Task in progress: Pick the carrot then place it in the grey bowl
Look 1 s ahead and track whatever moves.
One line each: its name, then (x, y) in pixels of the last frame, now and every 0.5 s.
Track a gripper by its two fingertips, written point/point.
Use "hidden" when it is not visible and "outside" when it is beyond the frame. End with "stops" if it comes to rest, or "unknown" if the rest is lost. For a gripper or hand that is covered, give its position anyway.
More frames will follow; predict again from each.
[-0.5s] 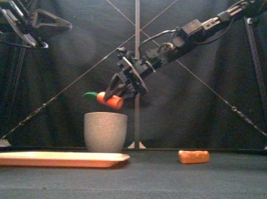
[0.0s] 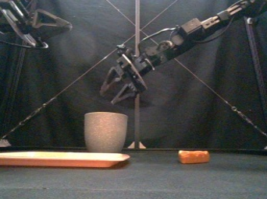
right gripper: (101, 94)/(113, 103) (131, 32)/(134, 48) (196, 8)/(189, 28)

